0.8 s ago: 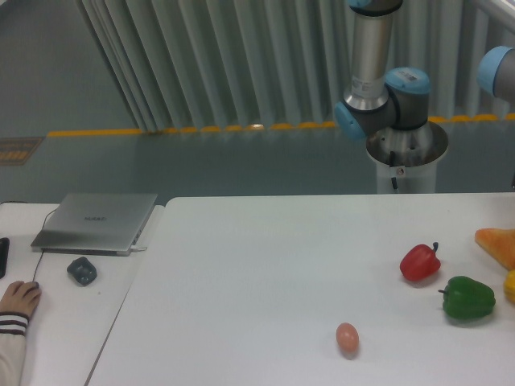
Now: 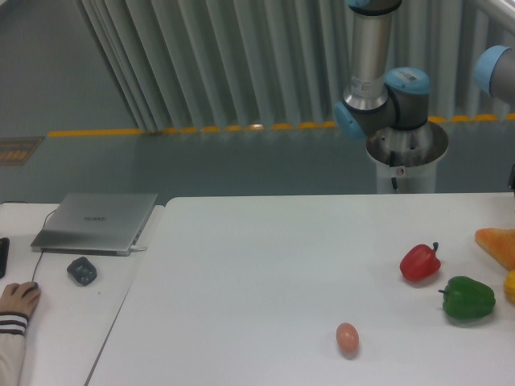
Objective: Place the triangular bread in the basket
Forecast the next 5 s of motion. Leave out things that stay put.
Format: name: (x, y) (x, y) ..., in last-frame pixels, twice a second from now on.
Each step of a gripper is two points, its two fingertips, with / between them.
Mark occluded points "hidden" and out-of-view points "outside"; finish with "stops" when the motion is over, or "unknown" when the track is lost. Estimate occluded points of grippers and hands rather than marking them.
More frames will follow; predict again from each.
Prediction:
gripper: outside outside outside outside outside (513, 234)/(486, 206) (463, 222)/(436, 198) (488, 208)/(461, 181) (502, 220)/(475, 192) (513, 230)/(485, 201) outside/(495, 209)

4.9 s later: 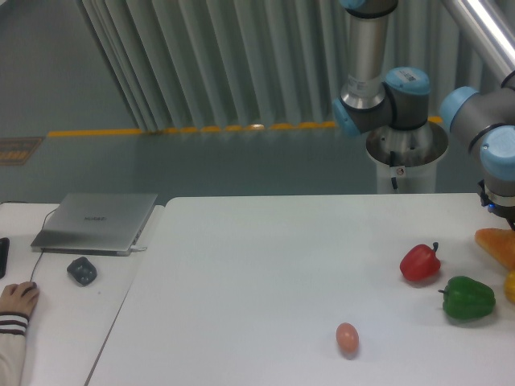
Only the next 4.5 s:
orange triangular bread: (502, 246) (502, 246) (502, 246) (501, 245) (501, 244) (493, 236) (500, 218) hidden hidden hidden
gripper: outside/(495, 206) outside/(498, 214) outside/(500, 219) outside/(506, 228) (513, 234)/(511, 232) (502, 228)/(501, 226) (489, 207)/(487, 205) outside outside outside

